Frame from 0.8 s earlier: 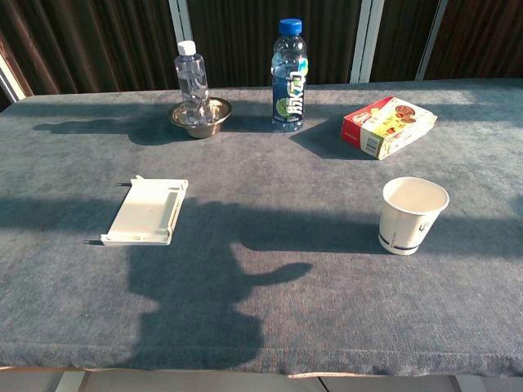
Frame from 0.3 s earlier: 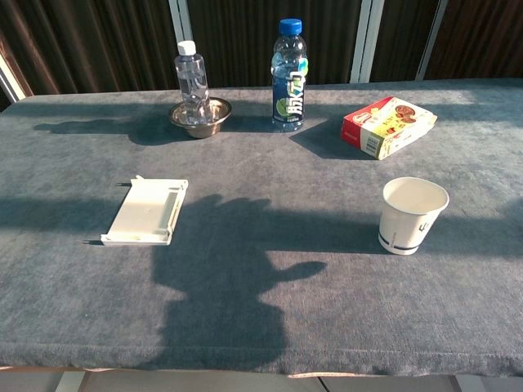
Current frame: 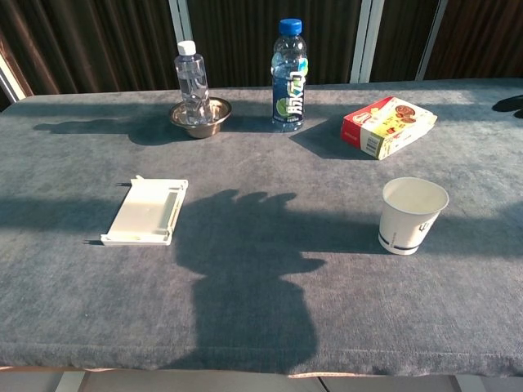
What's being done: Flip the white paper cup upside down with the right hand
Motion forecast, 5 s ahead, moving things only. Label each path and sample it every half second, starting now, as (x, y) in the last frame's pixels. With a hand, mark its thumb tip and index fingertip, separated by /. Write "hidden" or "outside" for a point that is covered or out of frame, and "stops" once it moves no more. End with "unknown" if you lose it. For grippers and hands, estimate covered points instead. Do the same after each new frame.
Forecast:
white paper cup: (410, 215) (410, 215) (412, 217) (422, 198) (465, 165) (460, 191) (434, 194) (419, 182) (417, 180) (420, 157) (431, 133)
right robot hand: (521, 188)/(493, 108) (455, 235)/(414, 163) (423, 234)/(395, 177) (422, 217)/(401, 166) (466, 193)/(441, 148) (471, 217)/(435, 175) (456, 221)/(403, 152) (458, 209)/(415, 153) (446, 197)/(420, 160) (448, 168)/(423, 134) (456, 131)/(423, 113)

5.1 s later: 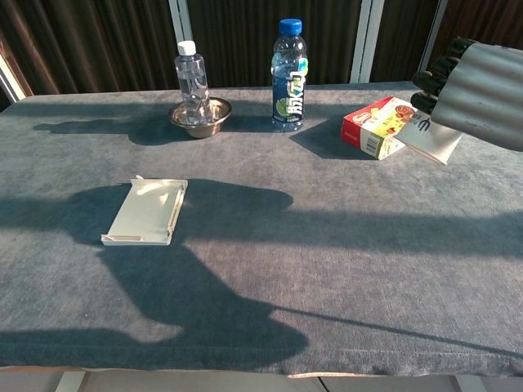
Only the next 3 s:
white paper cup: (434, 129) (419, 167) (418, 176) (417, 185) (418, 197) stops
right robot hand: (458, 123)/(423, 109) (436, 160)/(398, 165) (432, 169)/(395, 176) (433, 175)/(389, 179) (438, 180)/(367, 169) (453, 167)/(369, 145) (521, 65)/(471, 24)

